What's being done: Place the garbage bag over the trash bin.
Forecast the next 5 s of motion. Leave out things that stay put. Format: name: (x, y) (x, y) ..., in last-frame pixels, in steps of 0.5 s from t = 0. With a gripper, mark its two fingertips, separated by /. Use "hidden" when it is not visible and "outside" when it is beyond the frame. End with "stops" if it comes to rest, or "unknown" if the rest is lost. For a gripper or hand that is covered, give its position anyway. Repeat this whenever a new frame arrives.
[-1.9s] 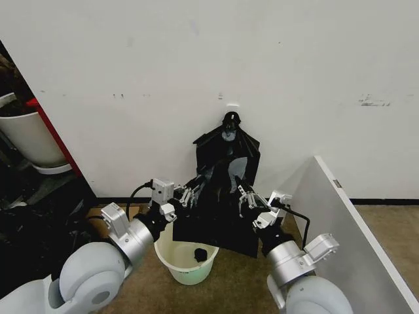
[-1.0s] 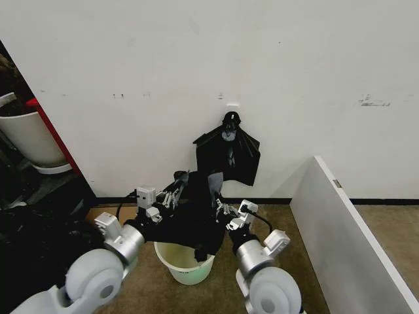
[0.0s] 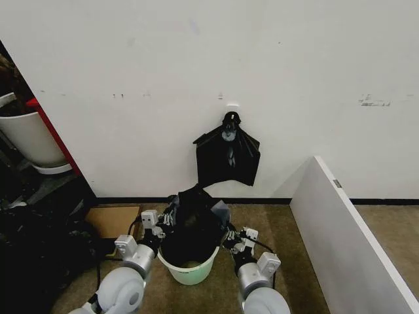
black garbage bag: (193, 225) (191, 227) (191, 230) (191, 233) (191, 238) (191, 243) (190, 249) (189, 255) (190, 253) (188, 257) (186, 257)
robot's left gripper: (172, 202)/(172, 202) (166, 209)/(166, 209) (165, 217)/(165, 217) (168, 221)/(168, 221) (165, 236)/(165, 236) (160, 247)/(160, 247) (162, 254)/(162, 254) (156, 260)/(156, 260) (158, 262)/(158, 262) (158, 258)/(159, 258) (152, 270)/(152, 270)
robot's right gripper: (227, 220)/(227, 220) (222, 233)/(222, 233) (223, 244)/(223, 244) (224, 246)/(224, 246) (225, 251)/(225, 251) (224, 258)/(224, 258) (225, 265)/(225, 265) (222, 268)/(222, 268) (223, 269)/(223, 269) (219, 266)/(219, 266) (218, 266)/(217, 266)

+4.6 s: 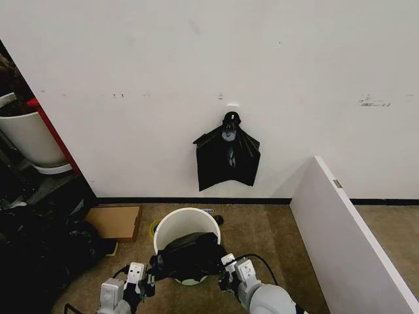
black garbage bag: (188, 258) (185, 257) (183, 256) (191, 261) (192, 262) (187, 262) (184, 263) (185, 263) (184, 254) (181, 262) (181, 264)
robot's left gripper: (157, 264)/(157, 264) (150, 271)/(150, 271) (148, 268)/(148, 268) (149, 275)/(160, 275) (137, 278)/(164, 280) (116, 265)/(144, 264) (120, 271)/(147, 267) (119, 269)/(146, 266) (125, 236)/(152, 234) (116, 277)/(145, 274) (115, 277)/(145, 274)
robot's right gripper: (219, 267)/(219, 268) (217, 265)/(217, 265) (217, 261)/(217, 261) (228, 269)/(221, 274) (233, 264)/(213, 279) (230, 262)/(208, 276) (233, 258)/(210, 273) (241, 258)/(217, 277) (255, 225)/(230, 238) (251, 207)/(229, 219) (233, 202)/(214, 212)

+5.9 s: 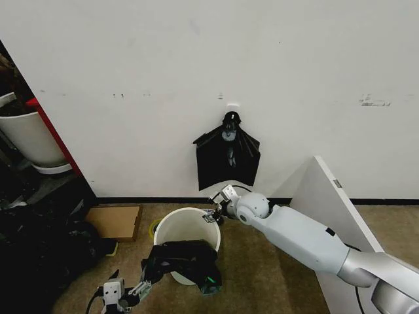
black garbage bag: (185, 263) (187, 263) (189, 260) (189, 252) (191, 247) (191, 246) (193, 239) (192, 236) (190, 234) (185, 234) (185, 234)
pale green trash bin: (187, 246) (189, 247) (191, 245) (198, 233) (203, 234) (208, 240) (212, 232) (213, 233) (214, 234) (214, 240) (213, 241)
robot's left gripper: (119, 270)/(148, 266) (121, 268)/(149, 264) (122, 256)/(150, 252) (123, 256)/(152, 252) (126, 240)/(154, 236) (128, 235)/(155, 231) (128, 231)/(154, 229) (128, 219)/(153, 216) (126, 213)/(151, 210) (125, 203)/(149, 200) (127, 201)/(150, 198)
robot's right gripper: (216, 205)/(204, 215) (210, 215)/(206, 219) (206, 218)/(205, 218) (218, 205)/(218, 205) (229, 211)/(228, 211) (234, 225)/(233, 225) (240, 220)/(239, 220) (240, 227)/(239, 226) (242, 229)/(241, 229) (242, 237)/(240, 235) (251, 239)/(237, 231)

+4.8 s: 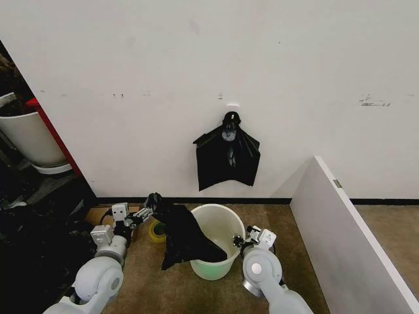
black garbage bag: (184, 234) (186, 234) (187, 234) (188, 235) (188, 235) (190, 235) (190, 234) (194, 233) (202, 232) (206, 229) (209, 232)
robot's left gripper: (126, 202)/(150, 199) (129, 201)/(153, 198) (135, 203)/(158, 201) (138, 204)/(161, 202) (139, 205)/(162, 203) (139, 204)/(162, 203) (145, 200)/(167, 202) (142, 200)/(163, 203) (135, 201)/(156, 202) (133, 202)/(154, 202) (141, 206)/(161, 209)
robot's right gripper: (244, 241)/(236, 236) (260, 229)/(237, 224) (231, 225)/(208, 235) (209, 223)/(187, 236) (201, 224)/(189, 230) (195, 225)/(194, 225) (200, 226)/(200, 226) (208, 223)/(208, 223) (228, 219)/(228, 219) (239, 215)/(238, 215) (243, 213)/(242, 213)

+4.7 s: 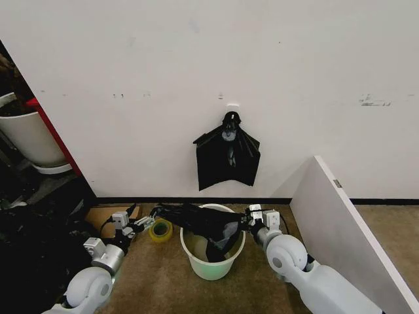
black garbage bag: (206, 227) (211, 235) (216, 239) (211, 234) (211, 234) (210, 234) (209, 234) (209, 234) (209, 233) (208, 232) (204, 228)
robot's left gripper: (133, 203)/(154, 202) (152, 210)/(171, 218) (163, 211)/(177, 229) (155, 212)/(168, 229) (171, 220)/(190, 231) (186, 230)/(206, 230) (188, 232)/(207, 227) (195, 234)/(212, 227) (203, 233)/(209, 230) (201, 234)/(201, 234) (187, 240)/(187, 239)

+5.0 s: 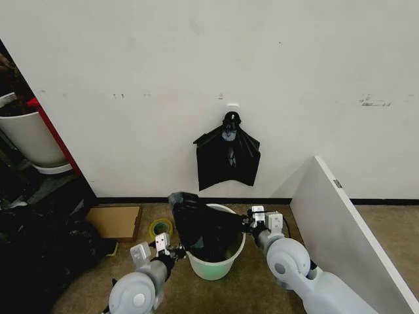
black garbage bag: (204, 228) (203, 239) (206, 229) (201, 230) stops
pale green trash bin: (213, 241) (200, 244) (210, 243) stops
robot's left gripper: (187, 240)/(187, 239) (180, 250)/(180, 250) (190, 235)/(190, 235) (183, 248)/(183, 248) (173, 251)/(173, 251) (170, 253)/(171, 252) (158, 253)/(171, 246) (160, 246)/(182, 236) (159, 232)/(181, 224) (169, 234)/(188, 223) (178, 234)/(196, 223)

